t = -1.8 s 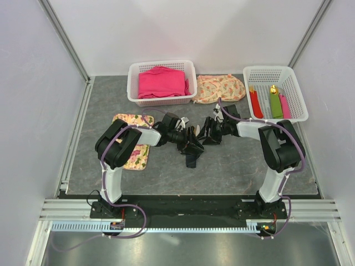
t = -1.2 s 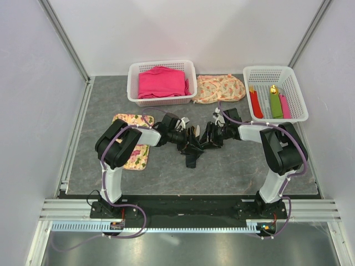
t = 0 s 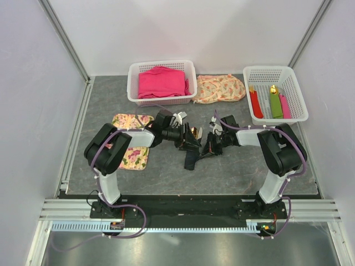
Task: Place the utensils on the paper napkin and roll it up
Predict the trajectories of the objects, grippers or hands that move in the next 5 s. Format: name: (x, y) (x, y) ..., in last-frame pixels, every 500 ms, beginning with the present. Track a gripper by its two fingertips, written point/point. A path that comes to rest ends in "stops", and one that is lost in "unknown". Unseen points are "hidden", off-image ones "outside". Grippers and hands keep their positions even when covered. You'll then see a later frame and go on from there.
robot's left gripper: (197, 149)/(201, 146) (195, 160)/(195, 160) (192, 166)/(192, 166) (192, 166)/(192, 166) (192, 166)/(192, 166) (193, 158)/(195, 157) (196, 164)/(196, 164) (196, 164)/(196, 164) (196, 164)/(196, 164) (193, 154)/(195, 153) (193, 166)/(193, 166)
robot's right gripper: (200, 157)/(200, 157) (200, 158)/(200, 158) (198, 157)/(200, 158) (195, 150)/(201, 151) (198, 152)/(198, 152) (197, 152)/(197, 152) (195, 152)/(197, 152) (194, 150)/(198, 152) (196, 154)/(197, 154) stops

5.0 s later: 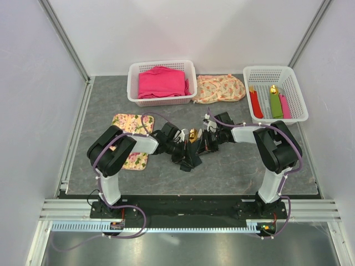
black napkin roll with cutlery: (191, 152) (191, 152) (190, 152) (190, 152) (191, 151) (191, 150) (191, 147) (192, 144) (189, 136) (183, 131) (178, 138)
robot's left gripper: (193, 166)/(193, 166) (195, 166)/(195, 166) (195, 166)/(195, 166) (194, 166)/(194, 166) (188, 155)/(192, 153) (161, 133)/(171, 131) (160, 135)/(170, 135) (163, 133)/(171, 134) (164, 134)/(170, 138) (165, 129)/(168, 137) (167, 131)/(166, 137)
robot's right gripper: (197, 155)/(197, 155) (195, 148)/(204, 150) (191, 148)/(197, 150) (193, 150)/(193, 150) (193, 149)/(193, 149) (195, 146)/(195, 146) (195, 142)/(195, 142) (194, 139)/(194, 139) (192, 131)/(192, 131) (185, 127)/(185, 127) (179, 135)/(179, 135)

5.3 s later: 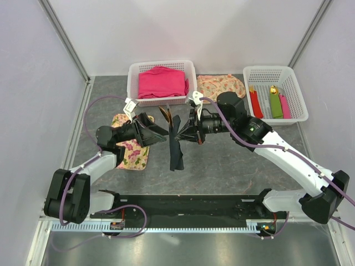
black napkin roll with cutlery: (175, 140) (172, 142) (171, 141) (171, 141) (171, 141) (170, 140) (169, 139) (167, 137) (164, 128) (163, 120) (163, 121)
robot's left gripper: (169, 132)/(166, 138) (171, 134)/(168, 139) (172, 134)/(169, 137) (172, 133)/(169, 136) (173, 134)/(169, 137) (172, 134)/(170, 136) (171, 133)/(170, 134) (169, 132)/(169, 132) (166, 124)/(166, 124) (162, 116)/(162, 116) (163, 116)/(163, 116)
robot's right gripper: (175, 137)/(175, 137) (172, 140)/(172, 140) (171, 139)/(171, 139) (172, 138)/(172, 138) (171, 138)/(171, 138) (170, 137)/(170, 137) (171, 135)/(171, 135) (171, 136)/(173, 129) (175, 131)/(185, 116) (170, 130)/(171, 127) (169, 135)/(173, 127)

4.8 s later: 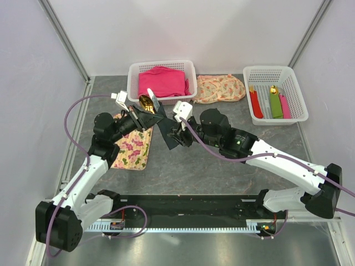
robot's right gripper: (168, 134)/(170, 129) (169, 135)/(175, 126) (169, 137)/(174, 128) (173, 135)/(183, 125) (175, 136)/(185, 126) (172, 141)/(176, 137) (177, 142)/(177, 142) (179, 140)/(187, 133) (182, 128)/(186, 121) (175, 136)/(181, 128) (171, 140)/(177, 132)

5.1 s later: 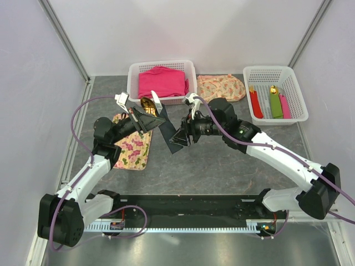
black napkin roll with cutlery: (165, 123) (165, 123) (164, 122) (163, 115) (162, 110) stops
robot's right gripper: (170, 140)/(175, 133) (167, 140)/(170, 136) (167, 136)/(167, 136) (166, 129)/(166, 129) (164, 126)/(164, 126) (164, 129)/(164, 129) (164, 130)/(164, 130) (163, 130)/(163, 130) (162, 131)/(166, 127) (167, 126)/(172, 121) (165, 127)/(168, 124)

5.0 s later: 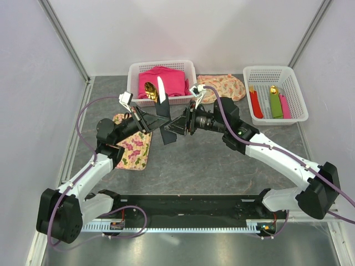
black napkin roll with cutlery: (163, 111) (163, 110) (165, 110) (210, 84) (263, 75) (269, 91) (268, 97) stops
robot's left gripper: (169, 119)/(169, 119) (168, 116)/(168, 116) (167, 116)/(167, 115) (169, 121)/(169, 120) (170, 126)/(171, 126) (170, 129)/(171, 129) (170, 130)/(172, 130) (170, 131)/(172, 130) stops
robot's right gripper: (165, 127)/(169, 124) (165, 125)/(165, 125) (168, 124)/(168, 124) (209, 98)/(209, 98) (275, 86)/(275, 86) (270, 101)/(270, 101) (270, 105)/(270, 105) (269, 107)/(269, 107) (268, 107)/(268, 107) (268, 106)/(270, 106) (264, 106)/(275, 107)

